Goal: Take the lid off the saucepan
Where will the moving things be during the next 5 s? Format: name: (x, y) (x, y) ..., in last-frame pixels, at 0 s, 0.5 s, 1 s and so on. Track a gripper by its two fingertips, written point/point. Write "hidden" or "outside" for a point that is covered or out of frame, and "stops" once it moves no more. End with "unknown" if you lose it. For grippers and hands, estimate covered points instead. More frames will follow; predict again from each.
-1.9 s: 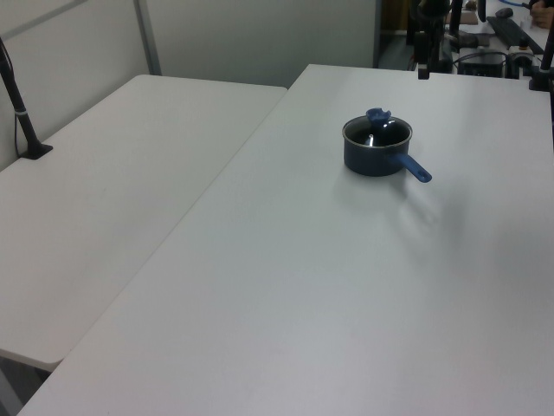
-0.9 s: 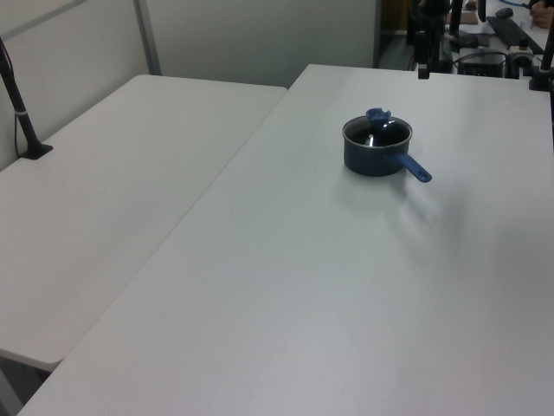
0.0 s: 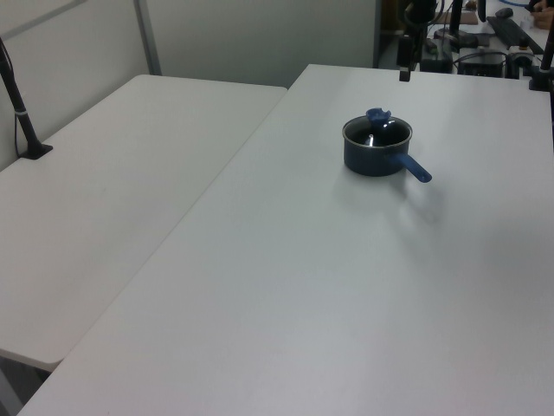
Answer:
gripper: (416, 64)/(405, 82) (405, 64)/(396, 82) (401, 74)/(390, 92) (400, 83)/(381, 100) (390, 93)/(372, 109) (385, 107)/(367, 124) (383, 107)/(366, 124) (382, 109)/(366, 125) (381, 114)/(365, 130) stops

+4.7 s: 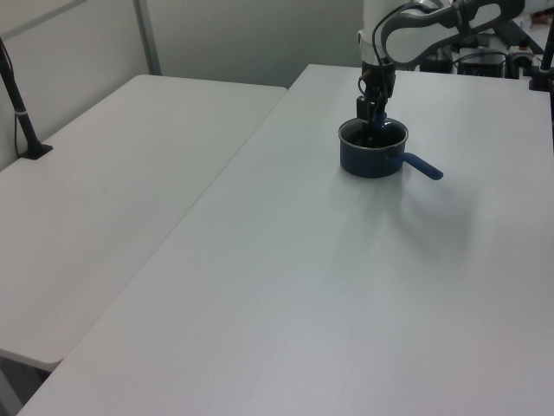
glass lid with blue knob: (373, 131) (373, 128) (374, 115) (369, 123) (357, 146) (365, 169) (399, 185) (416, 192) (416, 199) (419, 213) (421, 222)
gripper: (379, 118)/(368, 130) (379, 116)/(368, 127) (381, 102)/(368, 112) (375, 108)/(362, 118) (361, 128)/(348, 140) (367, 154)/(355, 168) (401, 170)/(392, 186) (417, 175)/(409, 192) (417, 183)/(409, 200) (418, 195)/(411, 212) (419, 205)/(413, 223)

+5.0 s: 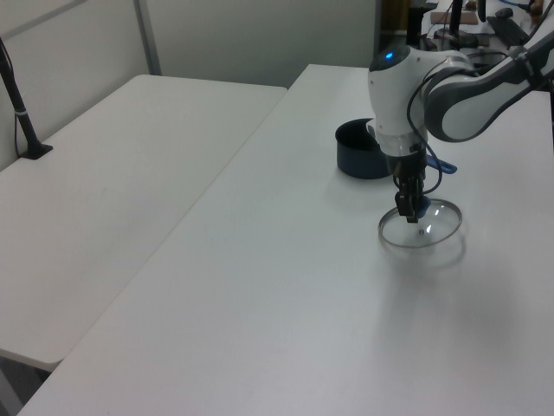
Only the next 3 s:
gripper: (419, 205)/(413, 223) (419, 209)/(414, 227) (421, 212)/(416, 230) (422, 207)/(415, 234) (416, 194)/(408, 222) (416, 135)/(405, 160) (426, 100)/(418, 122)

